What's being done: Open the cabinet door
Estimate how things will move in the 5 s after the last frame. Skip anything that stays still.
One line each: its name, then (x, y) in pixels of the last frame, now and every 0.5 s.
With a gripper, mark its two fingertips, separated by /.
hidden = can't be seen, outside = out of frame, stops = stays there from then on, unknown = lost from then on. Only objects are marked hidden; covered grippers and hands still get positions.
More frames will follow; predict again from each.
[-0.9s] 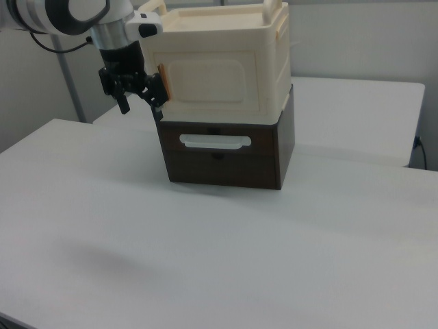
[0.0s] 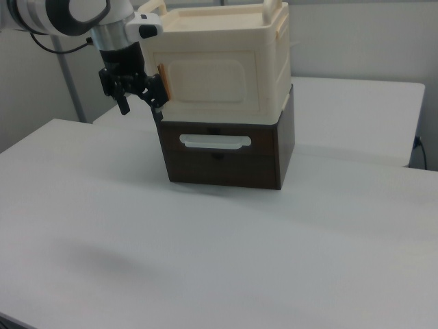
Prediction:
cream cabinet door with copper handle: (209, 82) (209, 82) (209, 82) (209, 82) (209, 82) (209, 82) (210, 85) (214, 90) (217, 95) (231, 99) (261, 102)
gripper: (159, 120)/(129, 113) (161, 120)/(128, 116) (173, 108)/(142, 107) (160, 81)/(142, 78) (168, 71)/(154, 70) (166, 71)/(158, 70) (165, 71)/(160, 71) (160, 79)/(154, 78) (170, 102)/(160, 99) (239, 135)/(205, 119) (285, 145)/(245, 130)

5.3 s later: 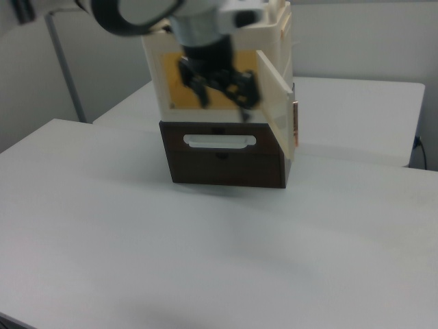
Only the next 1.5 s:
gripper: (249, 120)/(211, 107) (161, 109)/(131, 98) (147, 127)/(118, 119) (155, 126)/(125, 121)

